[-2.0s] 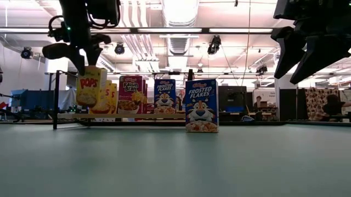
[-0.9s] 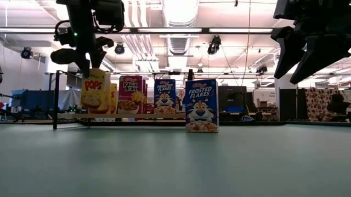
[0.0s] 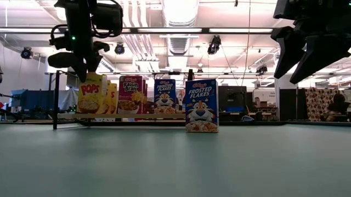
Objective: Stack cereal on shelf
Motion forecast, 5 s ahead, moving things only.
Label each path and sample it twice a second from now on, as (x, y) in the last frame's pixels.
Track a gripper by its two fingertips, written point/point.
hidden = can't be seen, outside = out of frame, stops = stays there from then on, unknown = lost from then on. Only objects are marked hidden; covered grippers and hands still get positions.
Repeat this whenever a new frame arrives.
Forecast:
robot's left gripper: (84, 82)/(90, 78) (81, 83)/(89, 79) (79, 80)/(92, 74) (81, 71)/(95, 63) (106, 63)/(124, 49) (107, 62)/(124, 47) (99, 63)/(115, 48) (128, 24)/outside (102, 47)/(111, 29) (111, 44)/(121, 21) (128, 38)/(137, 25)

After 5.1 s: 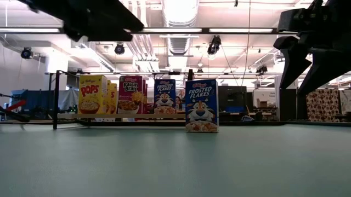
blue Frosted Flakes box: (202, 106) (202, 106) (202, 106) (202, 106) (202, 106) (202, 106) (201, 106) (180, 96) (168, 93) (165, 94) (164, 95)
robot's left gripper: (132, 38)/(142, 28) (160, 63)/(168, 61) (176, 57)/(178, 59) (196, 67)/(196, 69) (202, 79)/(203, 82) (200, 93)/(200, 94) (199, 94)/(199, 94) (182, 83)/(181, 82) (165, 83)/(165, 83) (164, 86)/(164, 86) (160, 89)/(159, 90)

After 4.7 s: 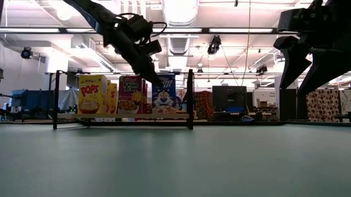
robot's left gripper: (162, 87)/(162, 87) (159, 89)/(159, 90) (159, 77)/(158, 77) (149, 55)/(149, 52) (121, 46)/(114, 34) (86, 36)/(68, 19) (71, 47)/(45, 27) (70, 54)/(43, 37) (71, 53)/(44, 36) (60, 11)/outside (47, 1)/outside

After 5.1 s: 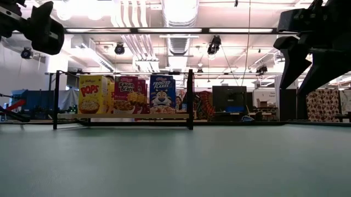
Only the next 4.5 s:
robot's left gripper: (47, 2)/outside (49, 6)/outside (49, 19)/outside (49, 37)/outside (39, 52)/outside outside outside outside outside outside

